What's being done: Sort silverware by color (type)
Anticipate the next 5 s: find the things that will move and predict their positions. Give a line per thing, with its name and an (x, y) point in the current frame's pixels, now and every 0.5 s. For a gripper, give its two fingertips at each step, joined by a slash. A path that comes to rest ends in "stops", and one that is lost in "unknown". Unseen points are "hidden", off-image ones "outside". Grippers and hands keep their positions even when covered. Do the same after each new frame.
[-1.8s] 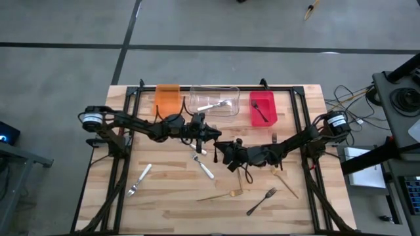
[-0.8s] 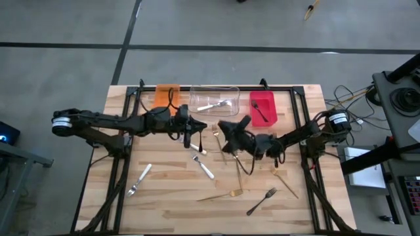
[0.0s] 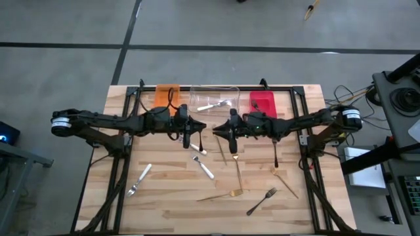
black fork: (200, 136) (202, 134) (202, 133) (202, 132) (204, 130) (204, 128) (204, 128) (204, 127) (206, 126) (207, 125) (211, 124)
robot's left gripper: (206, 126)/(206, 126) (207, 123)/(207, 123) (207, 124)/(207, 124) (207, 123)/(207, 123) (208, 123)/(208, 123) (208, 119)/(208, 119) (208, 119)/(208, 119) (207, 117)/(208, 120) (205, 111)/(207, 119) (198, 110)/(200, 118) (207, 114)/(210, 121)
robot's right gripper: (212, 132)/(213, 130) (209, 135)/(209, 133) (209, 137)/(209, 135) (209, 132)/(209, 128) (209, 137)/(209, 131) (202, 139)/(202, 132) (200, 133)/(200, 133) (201, 129)/(201, 129) (201, 126)/(201, 126) (203, 123)/(203, 123) (207, 119)/(207, 119)

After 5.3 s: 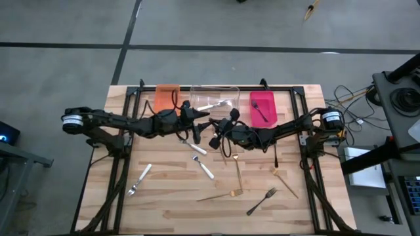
black fork: (213, 125) (215, 123) (218, 124) (220, 129) (221, 136) (220, 140) (220, 142) (214, 145) (212, 143) stops
robot's left gripper: (210, 114)/(213, 122) (210, 109)/(215, 120) (209, 114)/(214, 125) (209, 122)/(213, 134) (220, 133)/(222, 146) (226, 143)/(226, 149) (225, 144)/(225, 144) (219, 146)/(219, 146) (216, 142)/(216, 142) (216, 142)/(216, 142) (216, 138)/(216, 139)
robot's right gripper: (209, 119)/(209, 119) (213, 114)/(213, 114) (212, 118)/(212, 118) (228, 114)/(228, 114) (220, 126)/(220, 126) (217, 127)/(217, 127) (217, 127)/(217, 127) (221, 128)/(223, 121) (219, 138)/(220, 130) (213, 137)/(214, 133) (212, 134)/(212, 134)

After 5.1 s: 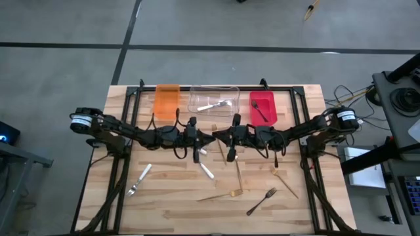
black fork: (211, 140) (212, 132) (214, 128) (215, 128) (215, 128) (213, 126) (203, 116) (180, 97) (169, 98) (166, 97) (168, 95)
robot's left gripper: (216, 138)/(216, 138) (211, 122)/(214, 130) (219, 120)/(223, 128) (222, 122)/(222, 123) (222, 123)/(222, 123) (220, 123)/(220, 123) (210, 111)/(210, 111) (180, 91)/(180, 91) (171, 91)/(171, 91) (168, 95)/(168, 95) (171, 91)/(171, 91)
robot's right gripper: (212, 133)/(212, 133) (217, 121)/(217, 121) (218, 119)/(218, 119) (218, 119)/(218, 119) (218, 120)/(219, 119) (217, 121)/(221, 116) (223, 114)/(228, 108) (233, 101)/(239, 95) (241, 96)/(244, 91) (247, 90)/(250, 87) (248, 89)/(250, 86)

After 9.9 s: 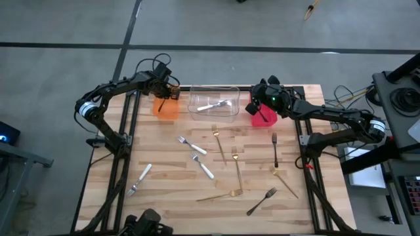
robot's left gripper: (168, 96)/(168, 96) (168, 96)/(168, 96) (168, 96)/(169, 97) (168, 96)/(170, 96) (183, 95)/(185, 97) (195, 112)/(196, 114) (195, 109)/(195, 112) (187, 97)/(188, 101) stops
robot's right gripper: (248, 89)/(251, 86) (248, 89)/(251, 86) (248, 89)/(251, 86) (248, 89)/(251, 86) (243, 93)/(245, 90) (232, 118)/(233, 116) (232, 131)/(233, 129) (229, 131)/(231, 129) (233, 137)/(235, 135) (253, 148)/(256, 146) (245, 154)/(250, 152)

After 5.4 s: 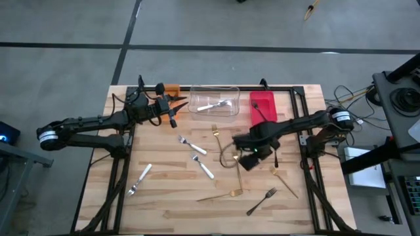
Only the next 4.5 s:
robot's left gripper: (187, 98)/(188, 101) (187, 98)/(188, 101) (187, 98)/(188, 101) (187, 98)/(188, 101) (187, 98)/(188, 101) (180, 84)/(182, 87) (172, 74)/(175, 77) (166, 70)/(169, 72) stops
robot's right gripper: (256, 165)/(261, 161) (269, 171)/(273, 168) (263, 165)/(266, 164) (261, 165)/(268, 162) (268, 162)/(276, 158) (266, 147)/(273, 144) (257, 117)/(263, 115) (257, 102)/(264, 99) (262, 109)/(267, 103) (261, 112)/(264, 105)

